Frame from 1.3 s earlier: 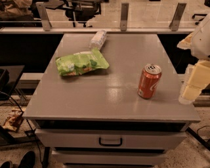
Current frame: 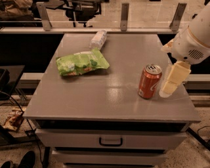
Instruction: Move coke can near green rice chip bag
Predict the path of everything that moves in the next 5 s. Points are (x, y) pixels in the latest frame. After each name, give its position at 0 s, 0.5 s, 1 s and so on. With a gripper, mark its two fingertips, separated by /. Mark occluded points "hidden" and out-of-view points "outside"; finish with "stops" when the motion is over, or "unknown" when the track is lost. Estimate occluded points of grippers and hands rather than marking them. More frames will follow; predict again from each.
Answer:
red coke can: (150, 81) (149, 81) (149, 81) (147, 80) (143, 77) (136, 73) (124, 70) (114, 68) (107, 66) (103, 66) (102, 66)
robot gripper: (164, 95)/(162, 50) (158, 95)/(158, 52) (154, 95)/(154, 55) (150, 92)/(150, 59) (143, 85)/(143, 60) (135, 78)/(134, 60) (123, 74)/(123, 57) (112, 71)/(112, 54) (105, 70)/(106, 53) (101, 70)/(102, 52) (100, 72)/(101, 50)

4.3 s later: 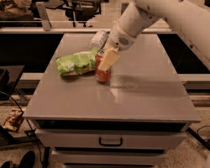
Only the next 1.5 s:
robot gripper: (102, 69)/(102, 52) (100, 71)/(101, 51) (99, 73)/(100, 49) (98, 74)/(99, 48)

